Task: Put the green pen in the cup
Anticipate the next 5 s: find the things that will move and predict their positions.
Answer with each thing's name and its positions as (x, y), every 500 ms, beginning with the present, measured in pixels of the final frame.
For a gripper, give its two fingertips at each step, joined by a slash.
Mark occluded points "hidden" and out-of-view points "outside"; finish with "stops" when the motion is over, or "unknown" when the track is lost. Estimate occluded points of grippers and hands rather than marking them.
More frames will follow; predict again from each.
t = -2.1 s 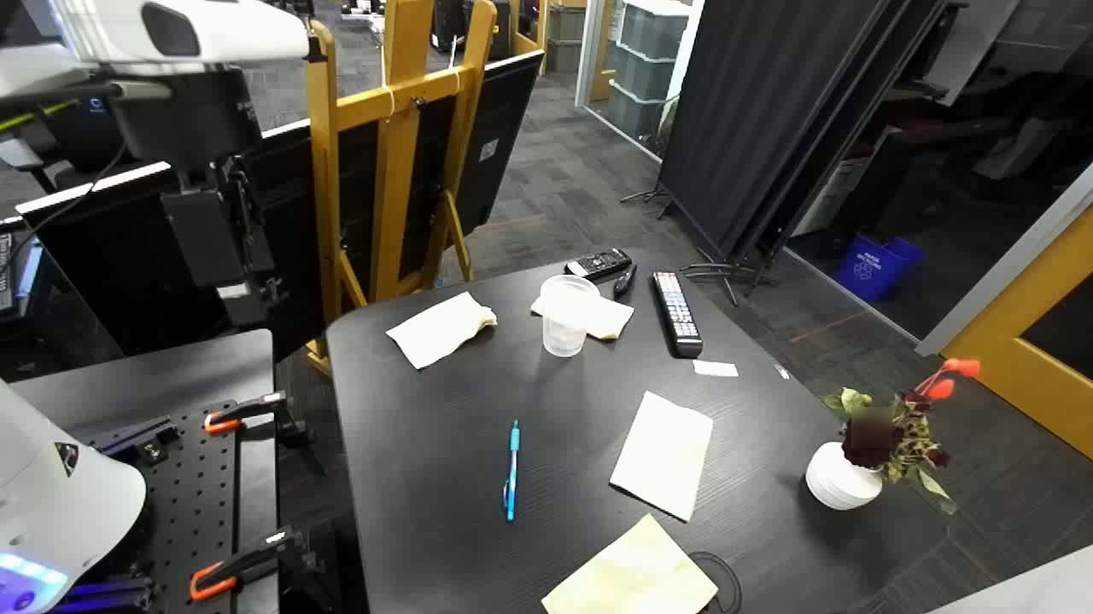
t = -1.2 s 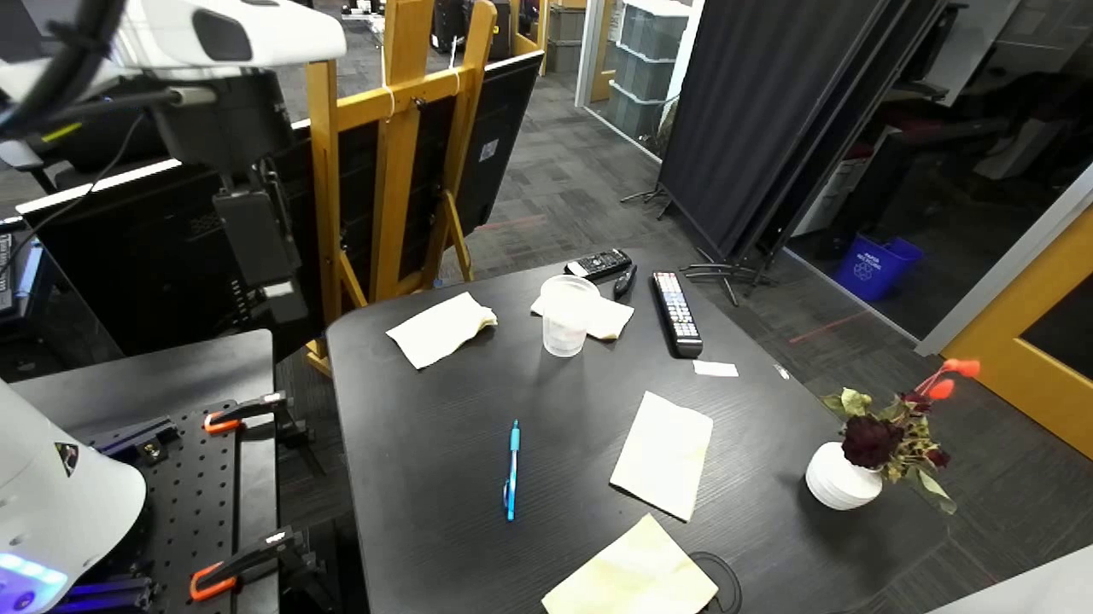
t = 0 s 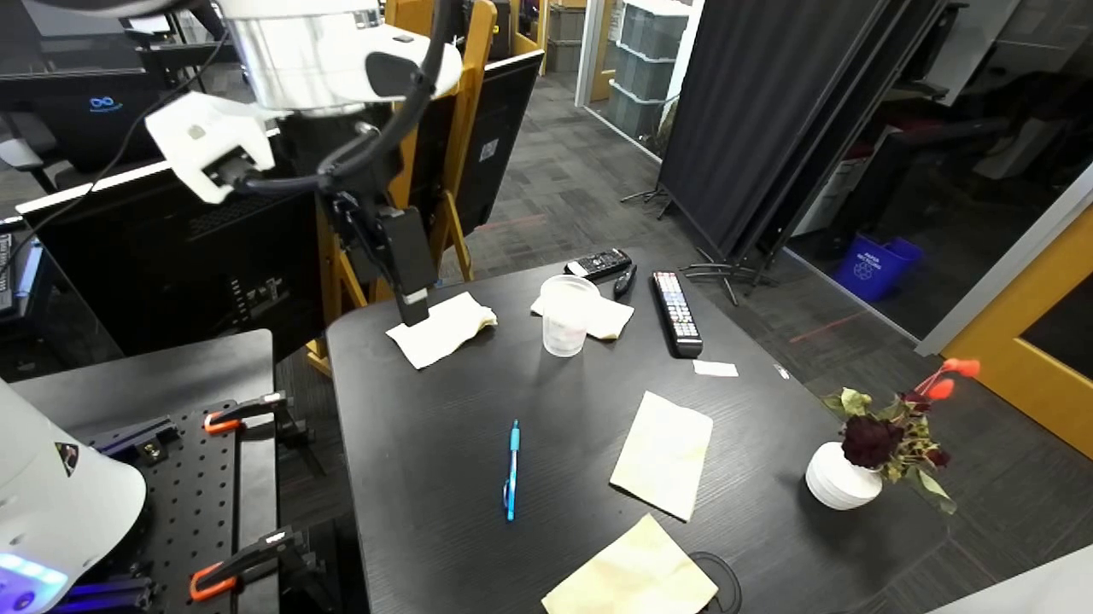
blue-green pen: (512, 471) (512, 471) (512, 471) (512, 471) (512, 471) (512, 471) (512, 471) (512, 471) (512, 471) (517, 470) (526, 445)
gripper: (420, 317)/(375, 278) (479, 364)/(414, 332) (527, 401)/(450, 381) (534, 408)/(458, 392) (533, 410)/(461, 396) (534, 422)/(467, 412) (540, 435)/(475, 426) (546, 447)/(483, 438) (547, 455)/(493, 446) (535, 450)/(516, 448) (535, 435)/(527, 433)

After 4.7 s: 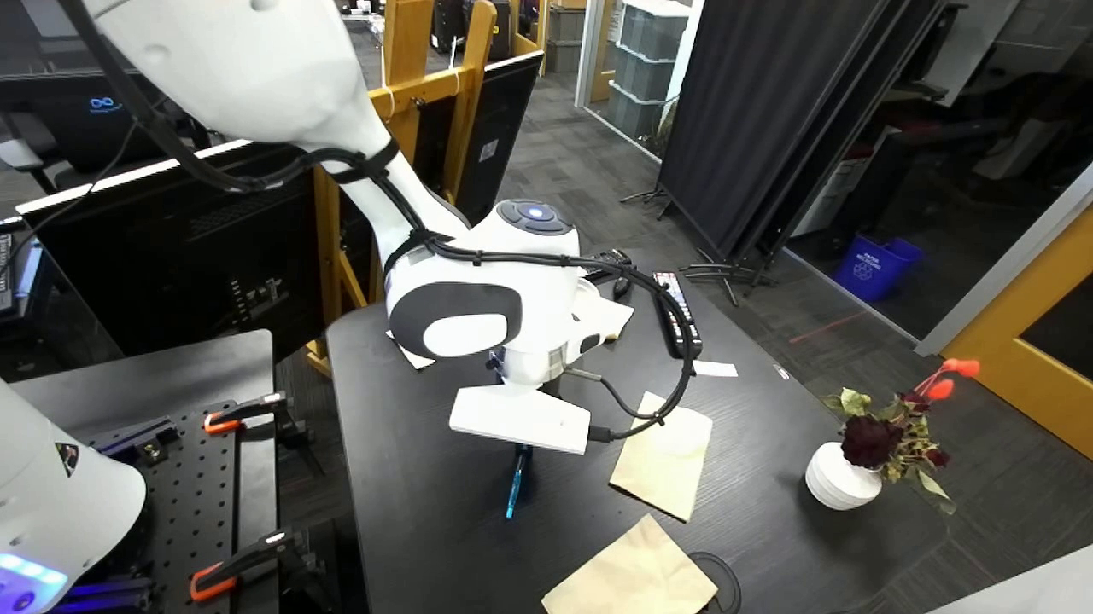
blue-green pen: (519, 469) (532, 422) (547, 358) (549, 296) (534, 248) (520, 218) (526, 191) (547, 182) (560, 203) (570, 225) (567, 242)
gripper: (531, 448)/(523, 447) (544, 409)/(536, 407) (564, 344)/(556, 342) (569, 281)/(560, 279) (548, 228)/(540, 226) (536, 206)/(528, 204) (540, 172)/(532, 170) (556, 154)/(548, 153) (564, 188)/(557, 188) (577, 201)/(569, 200) (574, 221)/(567, 220)

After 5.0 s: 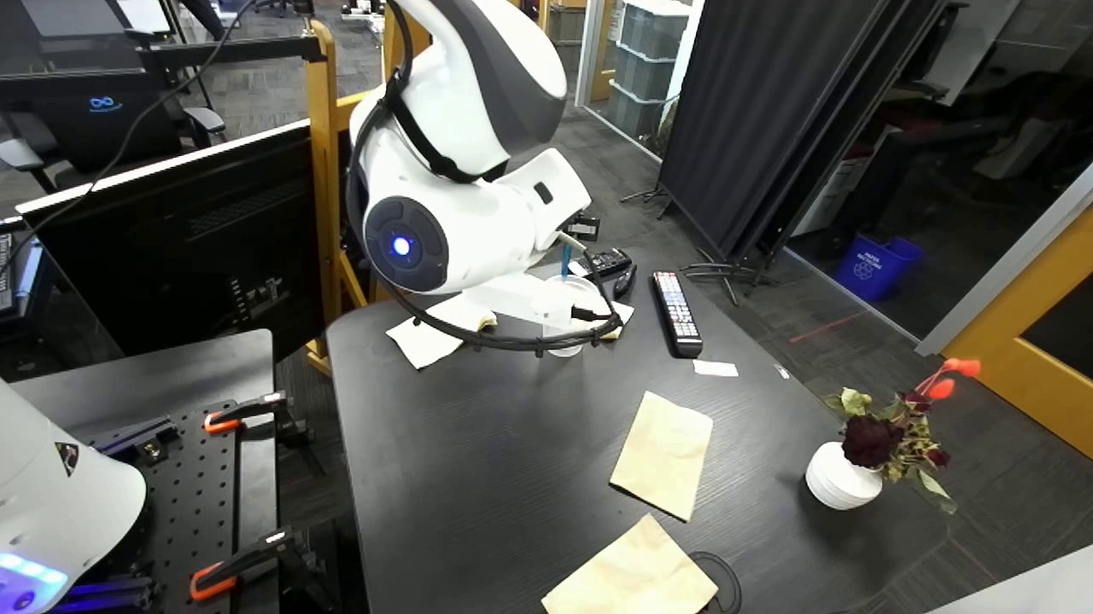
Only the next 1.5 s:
blue-green pen: (567, 242) (567, 265) (567, 288) (567, 304)
gripper: (574, 221)/(567, 220) (563, 246)/(556, 244) (557, 266)/(547, 264) (572, 274)/(532, 263)

